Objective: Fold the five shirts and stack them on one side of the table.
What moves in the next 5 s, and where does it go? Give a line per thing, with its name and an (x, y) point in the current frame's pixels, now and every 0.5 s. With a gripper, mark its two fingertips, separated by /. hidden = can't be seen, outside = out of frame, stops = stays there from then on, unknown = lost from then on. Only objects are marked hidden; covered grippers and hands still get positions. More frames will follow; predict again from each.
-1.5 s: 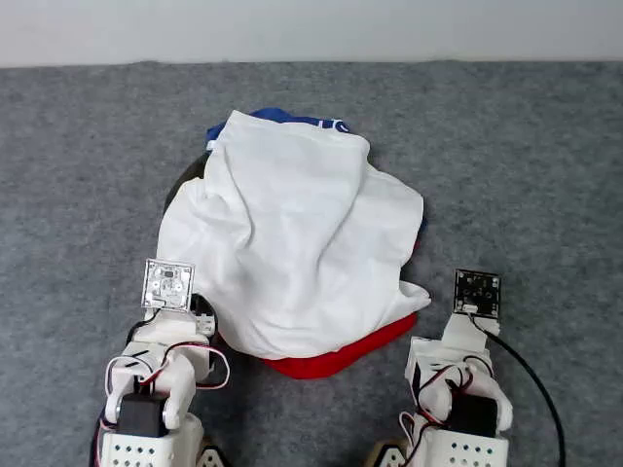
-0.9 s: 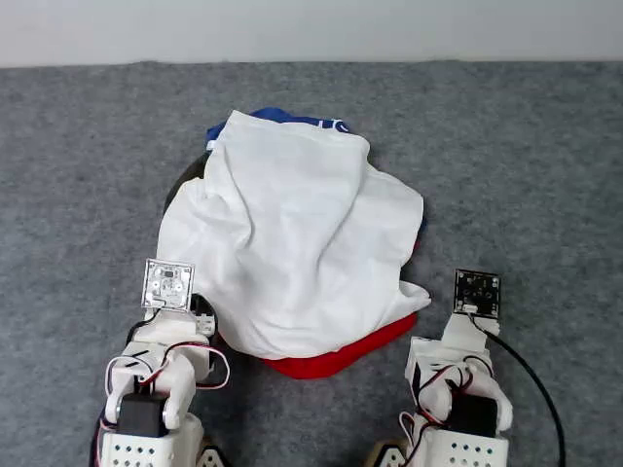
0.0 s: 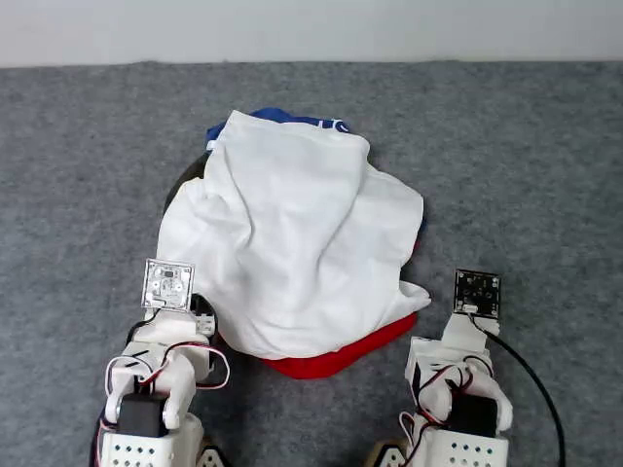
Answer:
left gripper: (181, 295)/(197, 295) (181, 295)/(197, 295) (181, 295)/(197, 295) (182, 292)/(198, 293) (185, 280)/(205, 282) (189, 267)/(212, 272) (195, 255)/(222, 263) (210, 246)/(244, 259) (226, 236)/(267, 255) (234, 263)/(291, 300) (259, 274)/(281, 290)

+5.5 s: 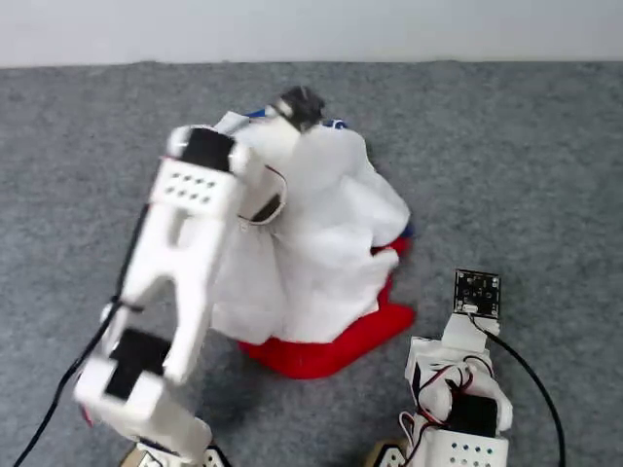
white shirt: (290, 232) (180, 212) (49, 248) (8, 289) (17, 293) (24, 298) (21, 304) (19, 306) (19, 306) (25, 303) (48, 290)
blue printed shirt: (304, 197) (251, 193) (156, 222) (81, 260) (77, 265) (73, 270) (73, 270) (73, 270) (72, 267) (87, 230) (202, 172)
red shirt: (313, 287) (245, 293) (110, 333) (23, 381) (18, 386) (15, 390) stops
left gripper: (247, 219)/(256, 224) (173, 199)/(182, 204) outside outside outside outside (97, 226)/(160, 238) (112, 248)/(168, 261) (129, 240)/(155, 248) (125, 155)/(134, 158) (242, 77)/(252, 81)

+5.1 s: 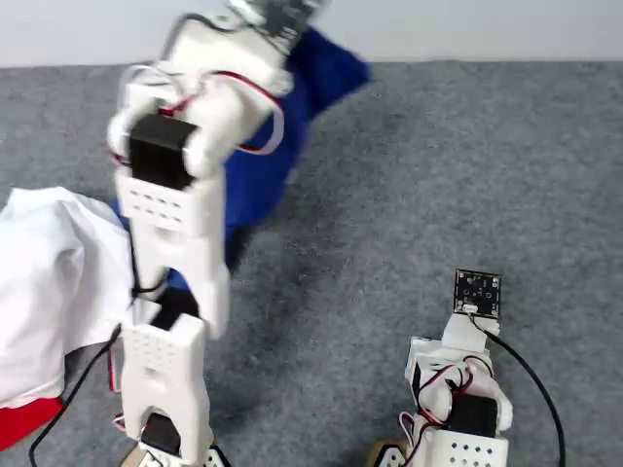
white shirt: (54, 287) (68, 286) stops
blue printed shirt: (229, 161) (307, 214) (309, 236) stops
left gripper: (273, 63)/(282, 68) (401, 161)/(419, 165) (346, 161)/(395, 175) (202, 204)/(226, 218) (165, 238)/(185, 248) (169, 284)/(194, 298) (188, 292)/(210, 306) (195, 285)/(210, 294) (190, 271)/(205, 280) (182, 281)/(208, 301) (184, 290)/(202, 305)
right gripper: (450, 342)/(436, 342) (450, 342)/(436, 342) (450, 342)/(436, 342) (450, 342)/(436, 342) (450, 342)/(436, 342) (435, 332)/(421, 332) (447, 318)/(433, 318) (458, 310)/(444, 310) (467, 303)/(453, 303) (467, 290)/(454, 290) (467, 290)/(454, 290)

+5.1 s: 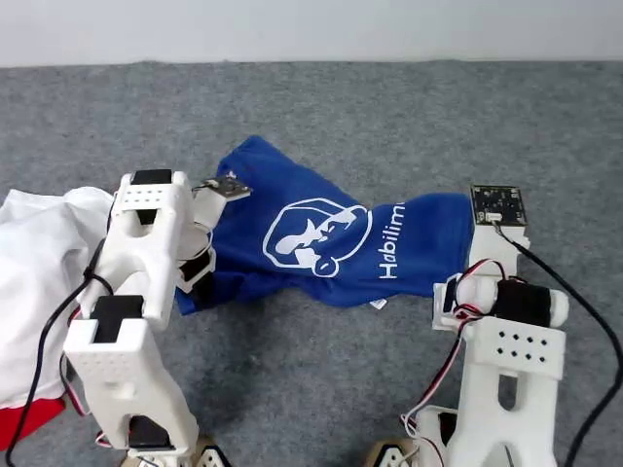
blue printed shirt: (309, 236) (309, 236) (309, 236) (311, 233) (304, 239) (299, 252) (296, 251) (289, 245) (282, 239) (278, 233) (276, 227)
left gripper: (185, 292)/(201, 306) (178, 292)/(207, 315) (192, 302)/(202, 311) (202, 270)/(211, 276) (153, 260)/(162, 266) (138, 281)/(146, 287) (142, 289)/(150, 295) (142, 293)/(151, 299) (143, 296)/(152, 302) stops
right gripper: (467, 290)/(454, 290) (467, 290)/(454, 290) (467, 290)/(454, 290) (467, 290)/(454, 290) (460, 284)/(445, 287) (435, 277)/(415, 286) (415, 268)/(394, 280) (405, 258)/(386, 269) (395, 247)/(377, 259) (383, 235)/(363, 248) (368, 222)/(346, 236)

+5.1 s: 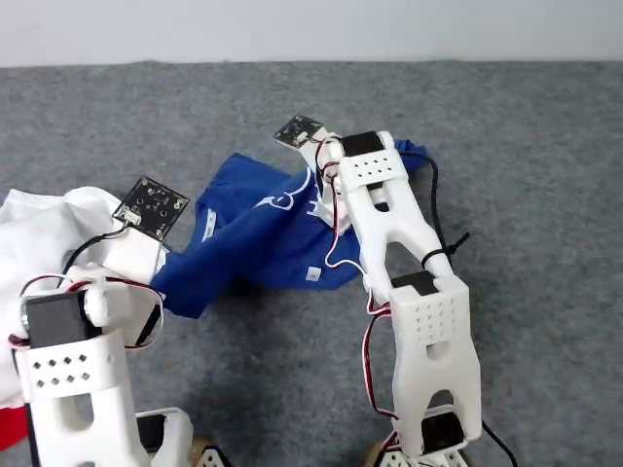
blue printed shirt: (275, 226) (275, 227) (275, 228) (277, 228) (277, 220) (280, 202) (294, 199) (304, 220) (297, 277) (309, 268) (316, 254)
left gripper: (143, 298)/(152, 304) (145, 300)/(154, 306) (146, 302)/(155, 307) (146, 302)/(155, 307) (139, 288)/(148, 293) (87, 219)/(99, 224) (21, 128)/(40, 138) (11, 102)/(31, 124) (5, 151)/(29, 175) (113, 119)/(127, 134) (174, 94)/(183, 104)
right gripper: (365, 219)/(343, 233) (362, 242)/(340, 257) (341, 265)/(327, 273) (354, 262)/(343, 269) (389, 231)/(379, 236) (443, 166)/(431, 172) (500, 135)/(481, 142) (575, 154)/(547, 164) (574, 224)/(549, 234) (518, 188)/(502, 198) (478, 150)/(467, 159)

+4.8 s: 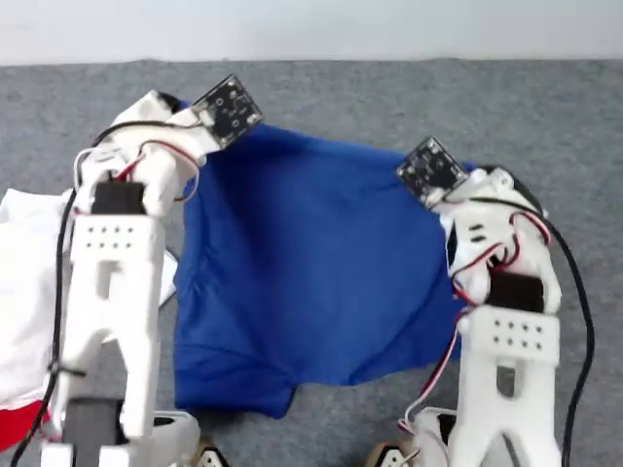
blue printed shirt: (316, 263) (316, 241) (311, 238) (316, 271) (319, 287) (321, 294) (322, 296) (323, 298) stops
left gripper: (177, 100)/(186, 110) (168, 85)/(179, 96) (163, 105)/(173, 117) (163, 210)/(172, 218) (170, 305)/(179, 312) (179, 341)/(188, 348) (179, 334)/(196, 343) (177, 319)/(204, 332) (174, 308)/(209, 323) (171, 309)/(204, 326) (167, 311)/(200, 328)
right gripper: (485, 167)/(474, 176) (467, 124)/(457, 132) (463, 107)/(452, 117) (450, 180)/(440, 187) (453, 251)/(443, 257) (473, 283)/(464, 289) (484, 276)/(468, 285) (491, 260)/(467, 275) (495, 246)/(464, 264) (486, 236)/(454, 254) (477, 226)/(444, 243)

